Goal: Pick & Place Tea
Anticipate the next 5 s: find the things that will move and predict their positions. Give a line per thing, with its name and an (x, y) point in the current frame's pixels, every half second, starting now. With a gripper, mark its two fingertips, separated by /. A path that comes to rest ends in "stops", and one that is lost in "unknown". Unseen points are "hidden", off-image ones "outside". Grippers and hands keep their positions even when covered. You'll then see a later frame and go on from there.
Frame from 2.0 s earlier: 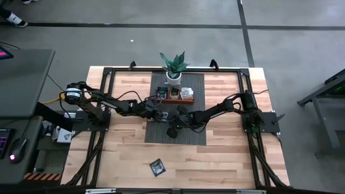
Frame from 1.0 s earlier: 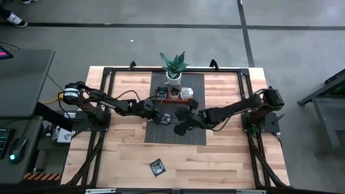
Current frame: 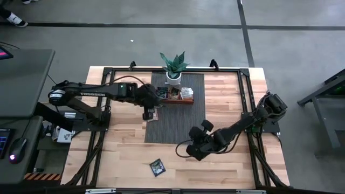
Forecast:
dark tea packet: (159, 104) (160, 97) (160, 94) stops
robot's left gripper: (156, 104)/(156, 104) (156, 98)/(156, 98) (159, 92)/(159, 92) (160, 92)/(160, 92) (161, 91)/(161, 91) (160, 88)/(160, 90) (157, 97)/(156, 99) (147, 126)/(147, 127) (146, 147)/(145, 148) (148, 152)/(148, 154) (150, 155)/(150, 156)
robot's right gripper: (189, 134)/(189, 134) (187, 137)/(187, 137) (186, 136)/(186, 136) (186, 136)/(186, 136) (186, 136)/(186, 136) (186, 136)/(186, 136) (184, 138)/(184, 138) (171, 156)/(171, 156) (161, 169)/(161, 169) (162, 171)/(162, 171) (163, 171)/(163, 171)

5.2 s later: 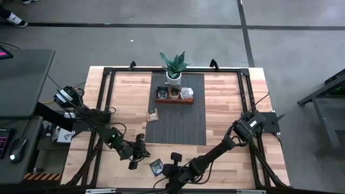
dark tea packet: (157, 168) (157, 168) (157, 168) (157, 168) (157, 168) (157, 168) (157, 168) (157, 166) (157, 163) (157, 155) (158, 124)
robot's left gripper: (150, 155)/(150, 157) (151, 155)/(151, 157) (154, 155)/(153, 157) (150, 160)/(150, 163) (153, 159)/(154, 163) (153, 164)/(154, 168) (153, 165)/(154, 168) (153, 167)/(153, 167) (153, 167)/(153, 167) (154, 154)/(154, 154) (156, 107)/(156, 107)
robot's right gripper: (163, 171)/(163, 171) (164, 170)/(164, 170) (164, 169)/(164, 169) (165, 169)/(165, 169) (165, 168)/(165, 168) (165, 168)/(165, 168) (165, 169)/(165, 169) (164, 169)/(164, 169) (166, 166)/(166, 166) (175, 160)/(175, 160) (174, 156)/(174, 156)

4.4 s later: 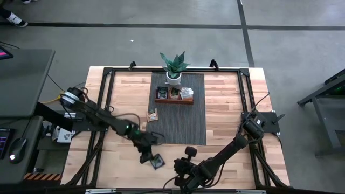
dark tea packet: (157, 161) (158, 131) (159, 100) (160, 95) stops
robot's left gripper: (153, 160)/(153, 160) (155, 113)/(155, 113) (155, 92)/(155, 92) (156, 93)/(156, 93) (158, 92)/(158, 92) (157, 88)/(157, 88) (158, 92)/(158, 92) (158, 89)/(157, 91) (155, 90)/(154, 95) (149, 95)/(150, 99) (151, 102)/(151, 106)
robot's right gripper: (174, 161)/(174, 161) (174, 157)/(174, 157) (173, 152)/(173, 152) (173, 151)/(173, 151) (172, 151)/(172, 151) (172, 151)/(172, 151) (172, 151)/(172, 151) (172, 151)/(172, 151) (168, 146)/(168, 146) (158, 130)/(158, 130) (152, 126)/(152, 126)

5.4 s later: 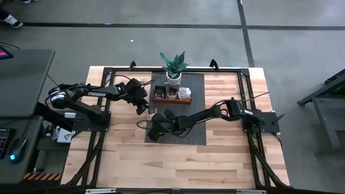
beige tea packet: (153, 115) (153, 115) (153, 115) (153, 115) (153, 115) (153, 115) (153, 115) (153, 115) (153, 115) (156, 114) (160, 111)
robot's left gripper: (148, 103)/(149, 107) (147, 104)/(148, 108) (147, 106)/(148, 110) (147, 107)/(149, 110) (147, 110)/(149, 113) (147, 111)/(149, 113) (148, 112)/(148, 112) (148, 111)/(148, 111) (149, 111)/(149, 111) (152, 110)/(152, 110) (155, 107)/(155, 107)
robot's right gripper: (153, 122)/(153, 122) (154, 119)/(154, 119) (154, 119)/(154, 119) (154, 120)/(154, 120) (154, 120)/(154, 120) (155, 120)/(155, 120) (154, 120)/(154, 120) (150, 121)/(150, 121) (150, 127)/(150, 127) (155, 132)/(155, 132) (160, 132)/(160, 132)

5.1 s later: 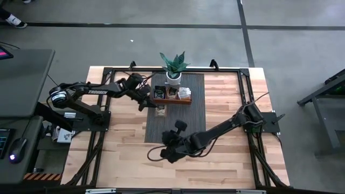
beige tea packet: (161, 110) (168, 102) (171, 97) (171, 95) stops
robot's left gripper: (156, 107)/(156, 107) (162, 98)/(162, 98) (164, 92)/(164, 92) (167, 90)/(167, 90) (166, 91)/(166, 91) (165, 93)/(165, 93) (164, 94)/(164, 94) (164, 91)/(164, 93) (165, 89)/(165, 92) (154, 106)/(153, 108) (146, 119)/(146, 122)
robot's right gripper: (162, 133)/(162, 133) (175, 138)/(175, 138) (181, 141)/(181, 141) (182, 143)/(182, 143) (182, 143)/(182, 143) (182, 143)/(182, 143) (181, 144)/(181, 144) (181, 144)/(181, 144) (183, 142)/(183, 142) (185, 141)/(185, 141) (182, 139)/(182, 139)

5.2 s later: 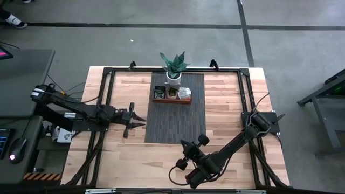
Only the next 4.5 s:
robot's left gripper: (146, 121)/(146, 124) (145, 117)/(144, 120) (141, 116)/(140, 119) (140, 112)/(139, 115) (140, 111)/(139, 114) (139, 113)/(139, 116) (139, 114)/(138, 117) (140, 110)/(140, 113) stops
robot's right gripper: (181, 140)/(181, 140) (186, 143)/(186, 143) (204, 125)/(204, 125) (212, 110)/(212, 110) (227, 105)/(227, 105) (231, 109)/(231, 109) (220, 111)/(220, 111) (216, 110)/(216, 110) (213, 112)/(213, 112) (214, 112)/(214, 112)

